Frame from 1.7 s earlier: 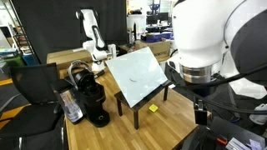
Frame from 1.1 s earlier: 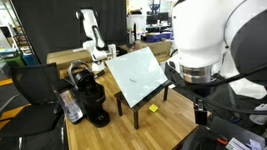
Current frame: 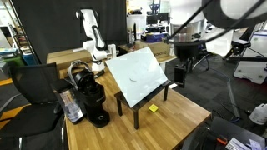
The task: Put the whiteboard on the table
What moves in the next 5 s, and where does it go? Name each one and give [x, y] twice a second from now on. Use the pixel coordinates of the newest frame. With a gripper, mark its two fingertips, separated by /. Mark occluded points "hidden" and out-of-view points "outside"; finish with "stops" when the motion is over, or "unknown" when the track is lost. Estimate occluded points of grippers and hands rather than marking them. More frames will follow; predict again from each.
gripper: [189, 73]/[181, 87] [178, 55]/[166, 63] [169, 47]/[155, 51] [162, 40]/[148, 43] [158, 42]/[144, 43] [155, 46]/[141, 45] [152, 45]/[139, 44] [152, 45]/[139, 44] [152, 45]/[139, 44] [148, 45]/[135, 43] [147, 41]/[134, 39]

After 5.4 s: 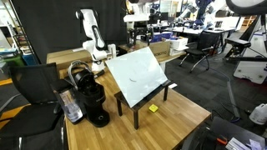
gripper: [148, 45]/[135, 45] [147, 46]/[135, 46] [146, 50]/[134, 49] [145, 52]/[134, 52] [146, 55]/[135, 55] [145, 57]/[136, 57] [141, 56]/[138, 56] [141, 55]/[137, 55] [138, 53]/[136, 53] [139, 51]/[137, 51] [139, 49]/[138, 49]

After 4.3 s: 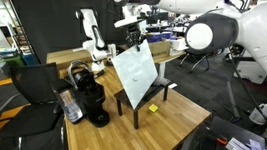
whiteboard: [136, 72] [136, 71] [136, 70] [135, 68] [135, 68] [138, 67] [148, 75] [159, 84] [167, 91] [165, 94] [163, 98]
gripper: [138, 52]/[137, 52] [139, 49]/[138, 49] [138, 49]/[137, 49] [136, 47]/[136, 47] [136, 46]/[135, 46] [139, 43]/[138, 44] [146, 44]/[145, 44] [158, 52]/[157, 52] [169, 63]/[168, 63] [169, 70]/[168, 70] [168, 74]/[167, 73]

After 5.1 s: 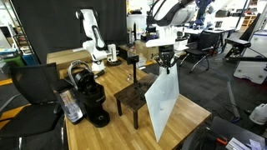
whiteboard: [163, 98] [160, 99] [158, 100] [156, 101] [157, 103] stops
gripper: [168, 74]/[167, 74] [166, 77]/[165, 77] [164, 79]/[163, 78] [163, 81]/[162, 81] [164, 83]/[163, 83] stops

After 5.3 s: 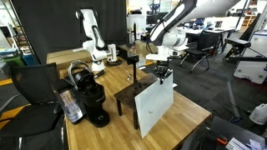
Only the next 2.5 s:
gripper: [161, 84]/[161, 84] [160, 84]/[160, 84] [160, 84]/[159, 84] [163, 84]/[156, 83] [164, 82]/[153, 79] [161, 74]/[150, 71]

